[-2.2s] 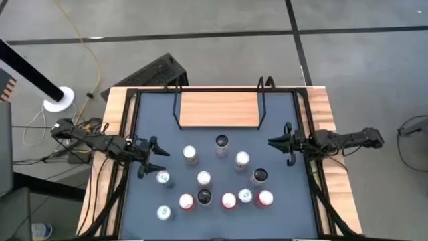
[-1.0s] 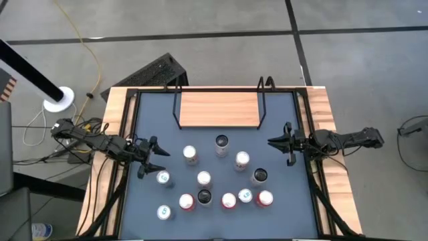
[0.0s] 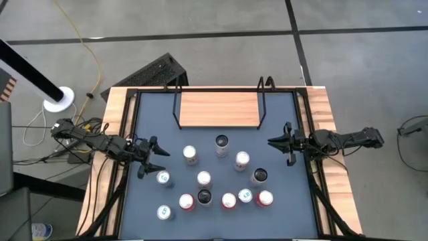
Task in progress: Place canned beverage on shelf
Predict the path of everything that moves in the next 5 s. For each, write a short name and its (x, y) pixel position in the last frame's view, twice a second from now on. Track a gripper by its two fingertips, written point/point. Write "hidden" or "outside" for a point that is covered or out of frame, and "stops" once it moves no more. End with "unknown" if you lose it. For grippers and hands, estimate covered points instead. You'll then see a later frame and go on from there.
robot's left gripper: (170, 157)/(166, 169) (170, 157)/(166, 169) (170, 157)/(166, 169) (170, 157)/(166, 169) (170, 157)/(166, 169) (170, 157)/(166, 169) (170, 151)/(168, 164) (169, 138)/(170, 151) (169, 138)/(170, 150) (168, 137)/(169, 149) (162, 128)/(164, 141)
robot's right gripper: (268, 142)/(268, 140) (268, 142)/(268, 140) (268, 142)/(268, 140) (268, 142)/(268, 140) (268, 142)/(268, 140) (268, 141)/(268, 139) (270, 139)/(270, 137) (271, 135)/(271, 133) (278, 130)/(278, 123) (272, 124)/(274, 116) (258, 126)/(261, 117)

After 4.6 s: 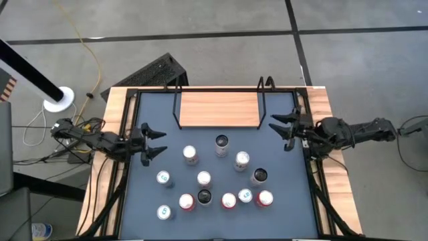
robot's left gripper: (167, 135)/(167, 147) (160, 127)/(162, 139) stops
robot's right gripper: (268, 124)/(270, 116) (255, 128)/(258, 117) (234, 136)/(237, 124) (220, 139)/(221, 126) (220, 144)/(219, 131) (220, 147)/(219, 135) (220, 147)/(220, 134) (221, 150)/(221, 135) (221, 149)/(219, 135) (221, 150)/(219, 136) (220, 151)/(219, 139)

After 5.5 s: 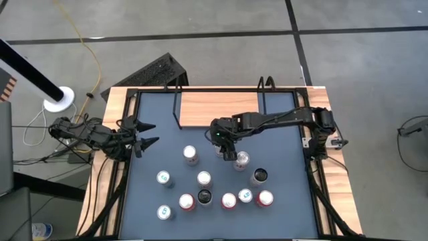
silver can with black top: (221, 147) (211, 132) (203, 109) (198, 95) (197, 94) (198, 96) (198, 98) (196, 97) stops
robot's left gripper: (157, 127)/(160, 138) (157, 127)/(160, 138) (156, 126)/(159, 137) (156, 126)/(159, 137) (156, 126)/(159, 137) (156, 125)/(159, 136) (156, 125)/(159, 136) (155, 123)/(159, 134) (153, 116)/(157, 127) stops
robot's right gripper: (220, 149)/(219, 139) (209, 133)/(211, 124) (203, 110)/(207, 101) (196, 91)/(201, 83) (197, 92)/(201, 84) (196, 98)/(200, 90) (196, 100)/(200, 90) (193, 98)/(198, 87) (202, 92)/(206, 83) (202, 100)/(202, 100) (199, 99)/(199, 99)

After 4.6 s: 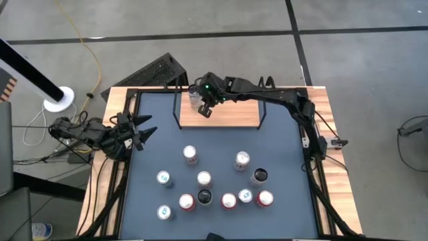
robot's left gripper: (153, 116)/(158, 127) (152, 115)/(158, 126) (155, 116)/(161, 127) (160, 111)/(168, 124) (175, 84)/(181, 98) (189, 78)/(190, 91) (191, 75)/(191, 88) (191, 79)/(191, 93) (191, 79)/(190, 92) (192, 80)/(191, 93) (192, 83)/(191, 95)
robot's right gripper: (202, 100)/(202, 100) (199, 98)/(199, 98) (195, 94)/(195, 94) (204, 88)/(204, 88) (240, 75)/(240, 75) (254, 90)/(254, 90) (256, 94)/(256, 94) (256, 97)/(256, 97) stops

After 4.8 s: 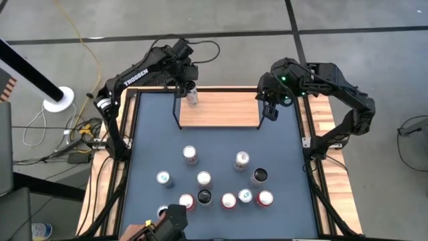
silver can with black top: (191, 94) (192, 94) (192, 93) (192, 89) (190, 84) (188, 87) stops

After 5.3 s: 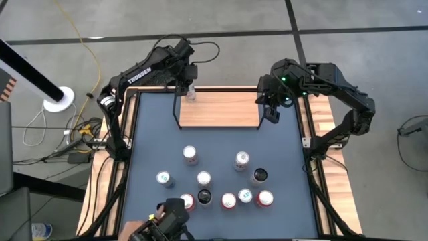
robot's left gripper: (189, 79)/(188, 91) (189, 78)/(189, 92) (193, 64)/(193, 80) (177, 110)/(168, 131) (168, 131)/(163, 153) (162, 126)/(158, 149) (164, 127)/(163, 150) (167, 144)/(164, 167) (161, 148)/(157, 172) stops
robot's right gripper: (255, 102)/(255, 102) (256, 102)/(256, 102) (257, 103)/(257, 103) (243, 132)/(243, 132) (225, 179)/(222, 169) (216, 187)/(210, 173) (216, 192)/(210, 177) (203, 216)/(196, 200) (202, 206)/(197, 188) stops

